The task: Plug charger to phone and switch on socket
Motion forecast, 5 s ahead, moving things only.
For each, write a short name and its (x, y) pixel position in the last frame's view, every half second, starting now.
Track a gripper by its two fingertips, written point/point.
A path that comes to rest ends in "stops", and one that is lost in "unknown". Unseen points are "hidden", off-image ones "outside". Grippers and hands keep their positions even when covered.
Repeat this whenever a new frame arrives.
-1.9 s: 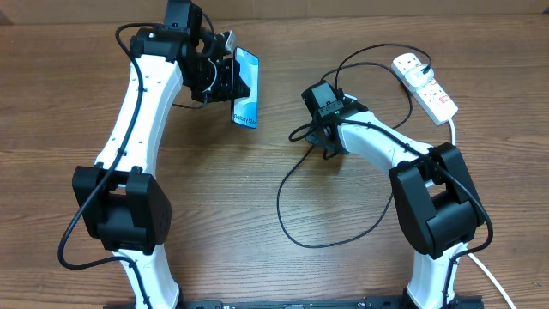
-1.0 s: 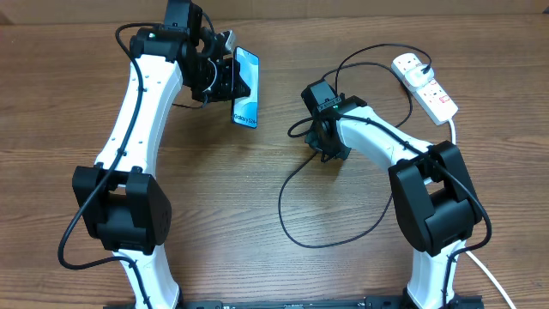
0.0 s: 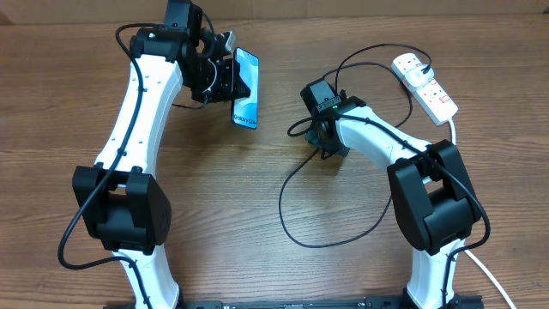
Galaxy S24+ phone: (245, 88) (245, 88) (264, 82) (259, 56) (259, 55) (256, 52) (253, 49) (252, 54) (229, 68) stops
black charger cable plug: (321, 148) (322, 146) (320, 140) (288, 136) (272, 130) (269, 129) (266, 128) (278, 126) (306, 136) (303, 144) (303, 144)
robot's left gripper: (245, 93)/(246, 93) (246, 93)/(246, 93) (264, 83)/(264, 83) (259, 59)/(259, 59) (259, 58)/(259, 58) (257, 54)/(257, 53) (254, 53)/(254, 53) (250, 59)/(250, 59) (230, 72)/(230, 72) stops
robot's right gripper: (327, 141)/(331, 142) (328, 140)/(328, 140) (323, 136)/(323, 136) (287, 145)/(287, 145) (273, 139)/(273, 139) (272, 141)/(272, 141) (267, 137)/(267, 137) (281, 135)/(281, 135) (308, 141)/(308, 141) (308, 143)/(309, 144) (299, 142)/(312, 149)

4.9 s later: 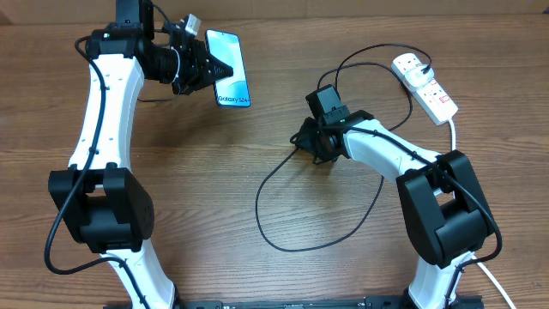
Galaxy S24+ phone: (227, 69) (228, 69) (228, 69) (228, 69) (228, 72) (228, 72) (228, 72) (232, 69) (242, 55) (243, 50) (243, 49)
black charger cable plug: (303, 144) (303, 144) (303, 144) (303, 146) (305, 151) (306, 150) (305, 148) (299, 147) (276, 135) (256, 134) (248, 119)
robot's left gripper: (230, 73)/(230, 73) (230, 73)/(230, 73) (230, 73)/(230, 73) (230, 73)/(230, 73) (230, 77)/(230, 77) (230, 76)/(230, 76) (230, 76)/(230, 76) (230, 76)/(230, 76) (245, 54)/(245, 54) stops
robot's right gripper: (300, 142)/(313, 148) (291, 138)/(304, 144) (296, 137)/(313, 145) (300, 143)/(316, 150) (301, 148)/(319, 156) (308, 147)/(316, 151) (308, 146)/(311, 147) (304, 147)/(304, 147) (273, 142)/(273, 142) (254, 148)/(254, 148) (250, 128)/(250, 128)

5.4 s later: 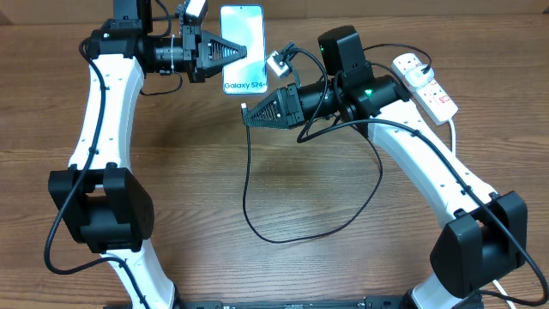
black charger cable plug: (245, 113) (245, 108) (246, 106) (247, 103) (246, 102) (245, 102) (244, 101) (244, 101) (243, 101) (241, 100) (239, 100)
robot's right gripper: (247, 121)/(247, 121) (248, 116)/(248, 116) (249, 113)/(249, 113) (250, 110)/(250, 110) (249, 110)/(249, 110) (248, 110)/(248, 110) (246, 108)/(246, 109) (246, 109)/(246, 109) (247, 108)/(247, 108) (246, 104)/(246, 104) (241, 103)/(241, 103)

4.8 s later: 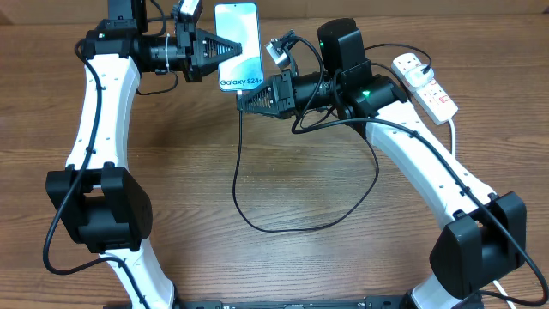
Galaxy S24+ phone: (238, 46) (238, 47) (236, 47) (234, 47) (231, 47) (228, 46) (219, 48) (199, 53) (186, 71) (186, 78) (186, 78)
black charger cable plug: (239, 100) (238, 100) (239, 99) (240, 98) (238, 97) (232, 96) (237, 99) (261, 104) (285, 123) (295, 146) (303, 152)
robot's left gripper: (241, 51)/(241, 51) (240, 51)/(240, 51) (238, 51)/(238, 51) (236, 51)/(236, 51) (234, 51)/(234, 51) (230, 50)/(230, 50) (230, 50)/(230, 50) (220, 52)/(220, 52) (191, 81)/(191, 81) stops
robot's right gripper: (242, 104)/(242, 104) (242, 104)/(242, 104) (242, 104)/(242, 104) (247, 101)/(247, 101) (242, 101)/(242, 101) (239, 97)/(239, 97) (225, 100)/(225, 100) (248, 103)/(248, 103) (292, 120)/(292, 120) (298, 145)/(300, 146) (296, 147)/(307, 150)

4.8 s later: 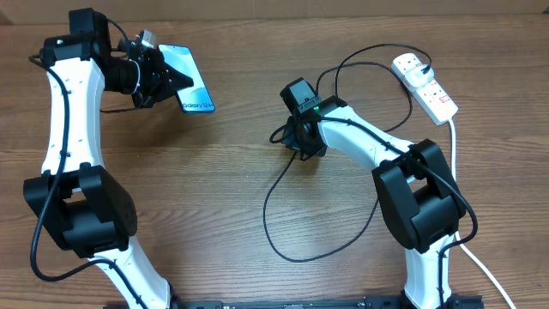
Galaxy S24+ phone: (186, 78) (186, 78) (186, 78) (187, 78) (187, 78) (187, 78) (195, 71) (206, 67) (217, 63) (228, 59) (237, 60)
black charger cable plug: (298, 148) (311, 158) (314, 159) (315, 158) (316, 157) (316, 157) (295, 154) (279, 144) (265, 133) (251, 121) (247, 117)
robot's left gripper: (191, 85)/(191, 85) (191, 85)/(191, 85) (191, 85)/(191, 84) (191, 85)/(191, 85) (191, 85)/(191, 85) (191, 84)/(191, 84) (196, 79)/(197, 79) (207, 58)/(207, 58) (233, 63)/(233, 63) (233, 63)/(233, 63) (240, 65)/(240, 64)
robot's right gripper: (295, 143)/(303, 146) (303, 153)/(315, 157) (306, 163)/(332, 169) (315, 158)/(327, 162) (316, 158)/(324, 161) (315, 160)/(318, 161) (300, 160)/(300, 160) (256, 141)/(256, 141) (251, 136)/(251, 136) (249, 127)/(249, 127) (248, 125)/(248, 125)

